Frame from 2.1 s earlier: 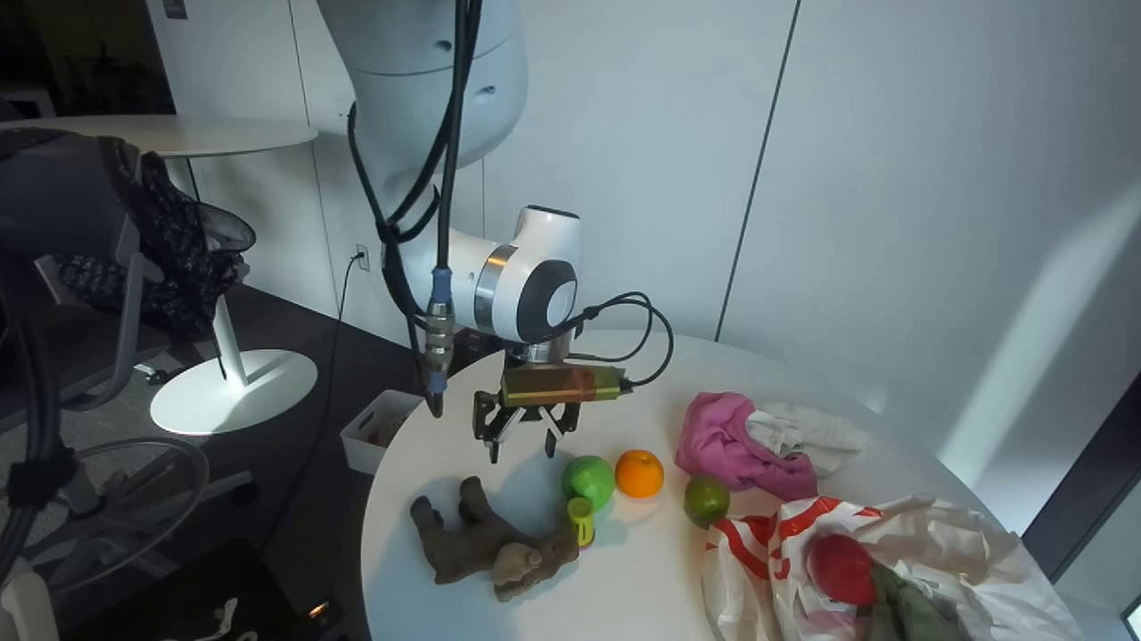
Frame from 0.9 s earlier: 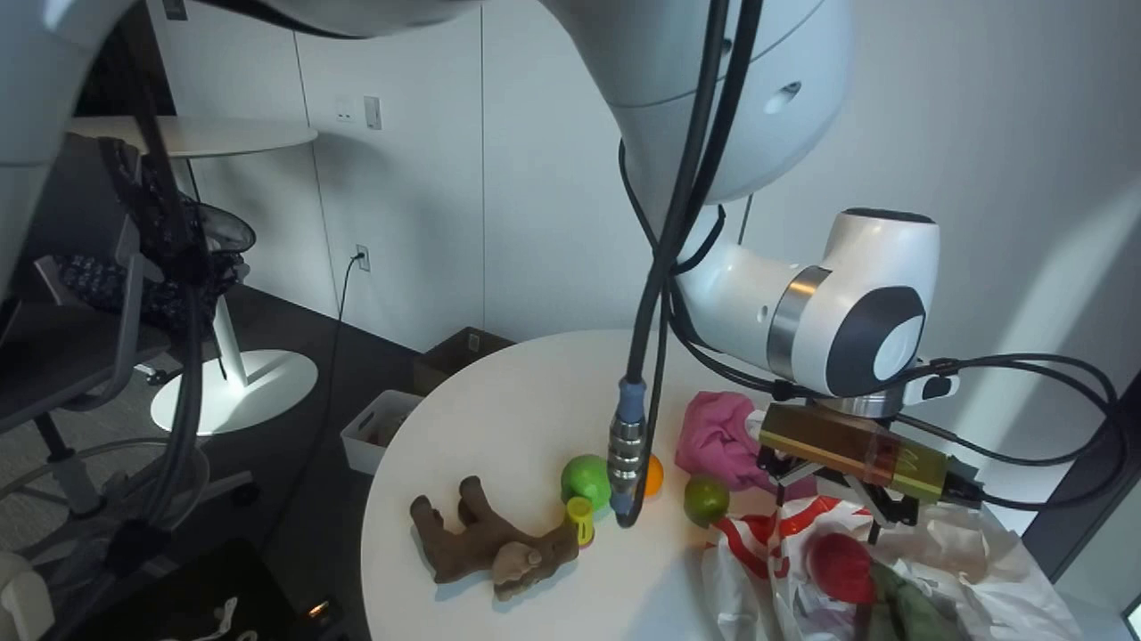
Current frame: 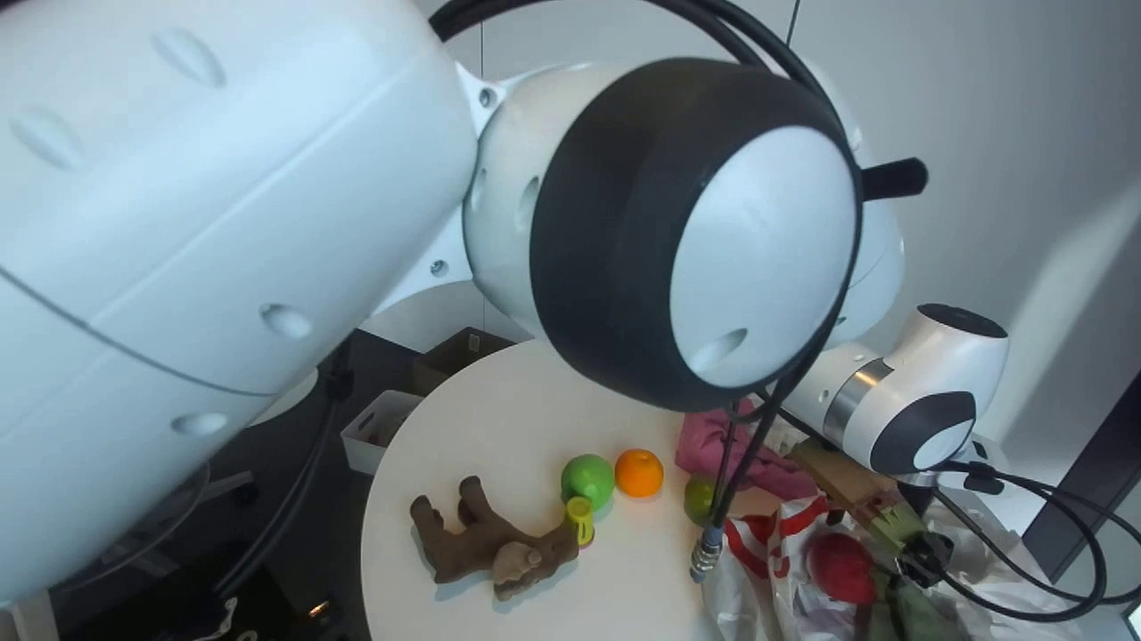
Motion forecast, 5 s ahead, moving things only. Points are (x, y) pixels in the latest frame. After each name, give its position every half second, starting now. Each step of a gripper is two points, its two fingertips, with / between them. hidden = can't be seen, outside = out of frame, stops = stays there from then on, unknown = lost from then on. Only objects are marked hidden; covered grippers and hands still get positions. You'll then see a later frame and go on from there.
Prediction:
red plush radish with green leaves: (879, 589) (879, 591) (881, 583) (866, 549) (772, 423) (599, 435) (492, 499) (493, 508) (527, 493) stops
gripper: (896, 586)/(836, 528) (879, 596)/(838, 552) (872, 582)/(858, 567) (854, 529)/(842, 518) (766, 408)/(753, 400) (597, 415)/(584, 407) (471, 497)/(457, 492) (504, 483)/(492, 484) (545, 480)/(511, 483) (590, 446)/(526, 446) (665, 421)/(595, 408)

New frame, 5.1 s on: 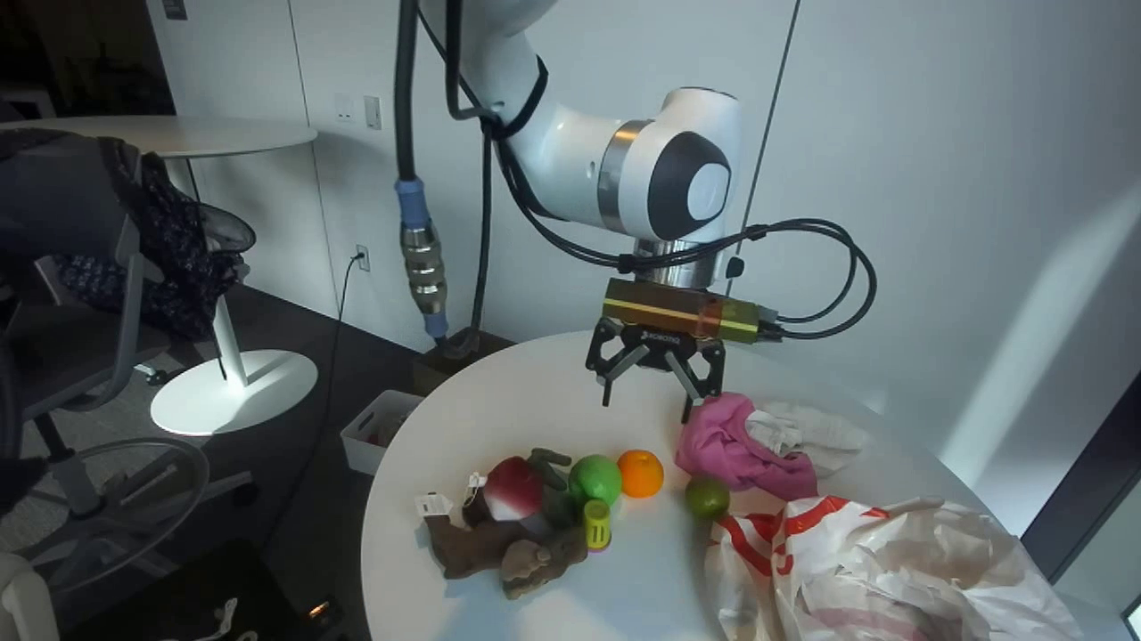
brown bottle with yellow cap: hidden hidden hidden hidden hidden hidden hidden hidden hidden (918, 611) (824, 505)
gripper: (685, 420)/(613, 405) (801, 409)/(715, 388) (871, 501)/(780, 465) (931, 587)/(833, 535) outside/(859, 604) outside outside outside outside outside/(919, 632) (860, 501)/(824, 485)

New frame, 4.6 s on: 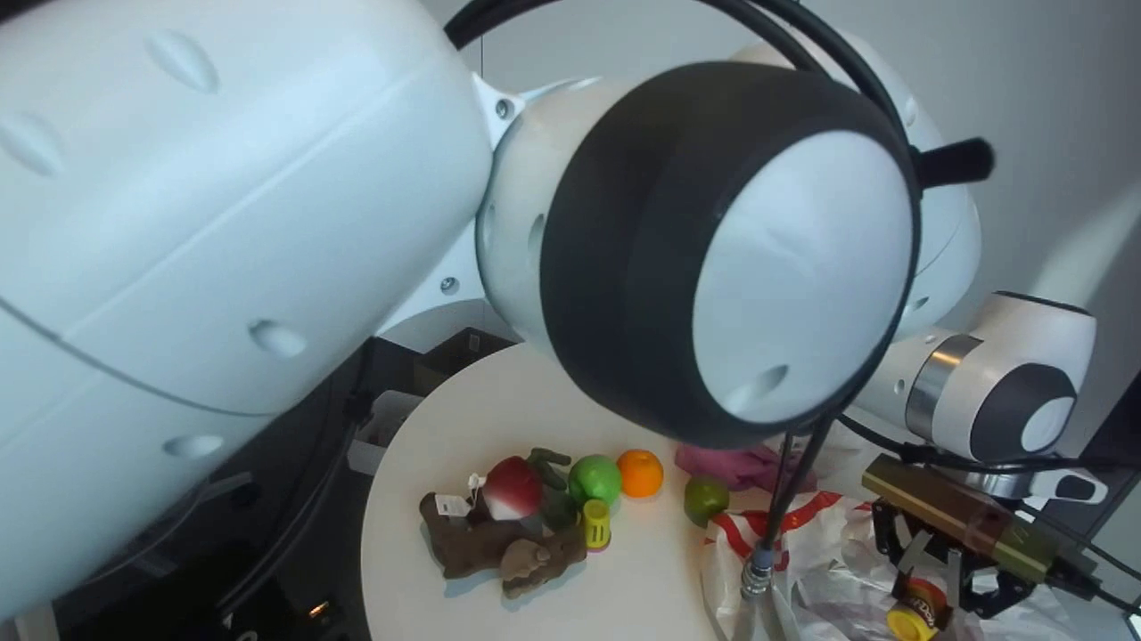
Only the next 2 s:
brown bottle with yellow cap: (918, 611) (801, 479) (708, 454) (672, 515) (669, 563)
gripper: (947, 633)/(907, 605) (833, 473)/(798, 460) (709, 442)/(681, 434) (690, 544)/(661, 536) (693, 567)/(650, 557)

